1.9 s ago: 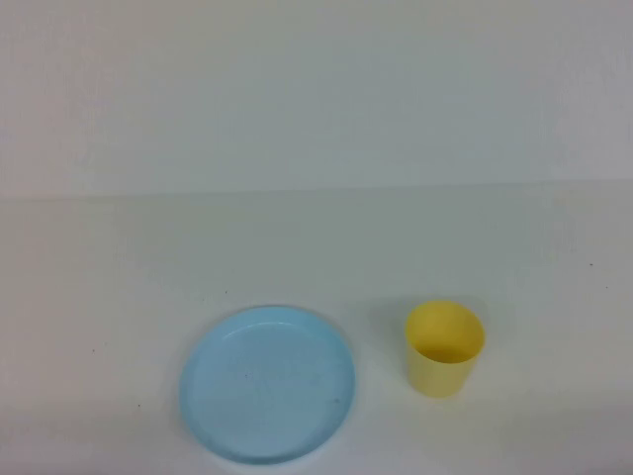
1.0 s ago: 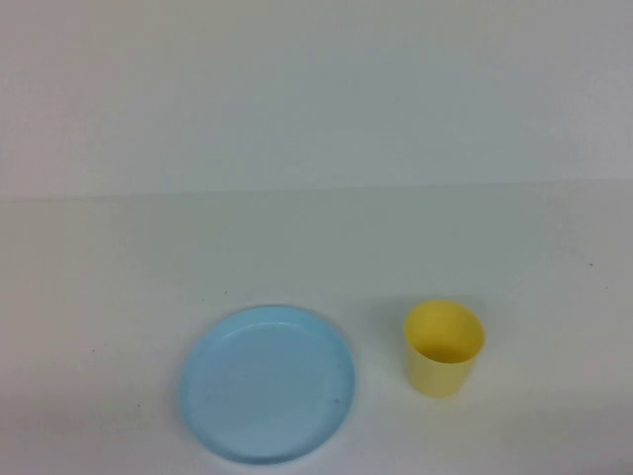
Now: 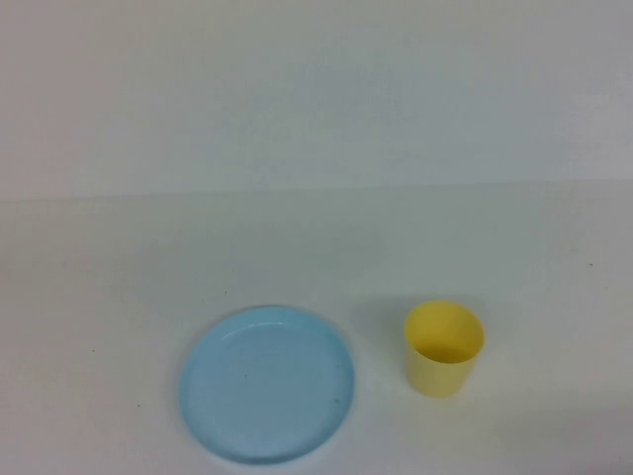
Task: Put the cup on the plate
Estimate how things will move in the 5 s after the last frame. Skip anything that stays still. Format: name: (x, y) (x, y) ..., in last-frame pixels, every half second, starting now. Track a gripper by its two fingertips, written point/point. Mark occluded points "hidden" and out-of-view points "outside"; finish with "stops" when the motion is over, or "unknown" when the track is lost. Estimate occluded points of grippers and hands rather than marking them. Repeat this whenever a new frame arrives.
light blue plate: (267, 384) (267, 384) (267, 384) (267, 384) (267, 384) (270, 357) (272, 330) (286, 333) (308, 355) (325, 373) (325, 373)
robot's left gripper: outside outside (149, 331)/(149, 331) (156, 367)/(191, 369) (169, 390)/(197, 391) (185, 388)/(189, 388) (194, 333)/(194, 333) (220, 310)/(221, 310) (254, 342)/(254, 342) (242, 349)/(255, 350) (243, 209)/(245, 209)

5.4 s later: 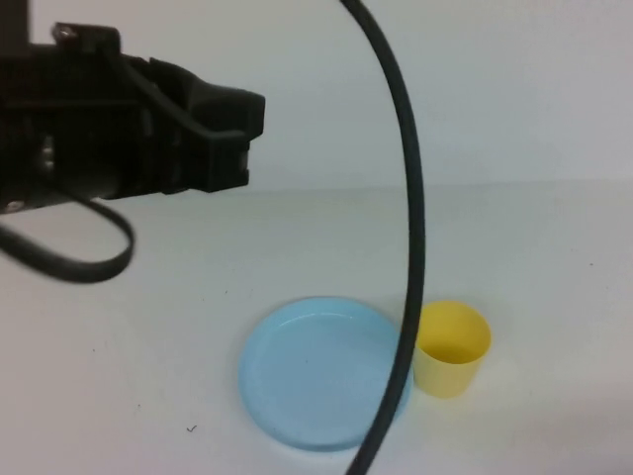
robot's left gripper: (273, 113)/(273, 113) (37, 103)/(37, 103) outside outside stops
robot's right gripper: outside outside outside outside outside outside outside outside outside (536, 285)/(538, 284) (471, 315)/(499, 306)

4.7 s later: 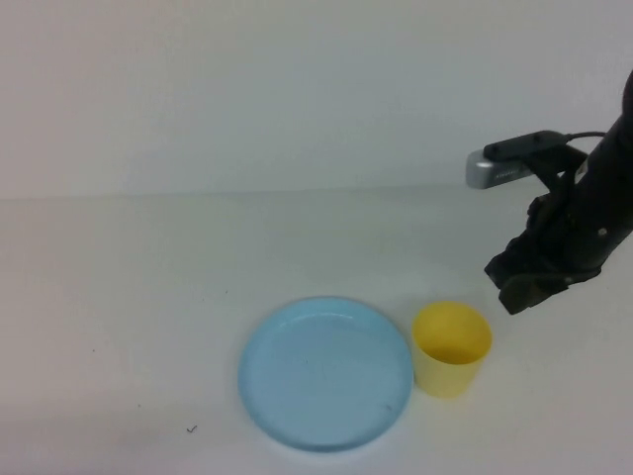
yellow cup: (450, 348) (450, 348) (452, 332) (390, 324) (340, 323) (337, 349) stops
robot's right gripper: (506, 307)/(519, 302) (462, 319)/(491, 310) (462, 329)/(466, 328) (431, 250)/(434, 249) (351, 317)/(354, 315) (346, 340)/(348, 337) (332, 320)/(345, 310) (294, 168)/(315, 156) outside outside outside

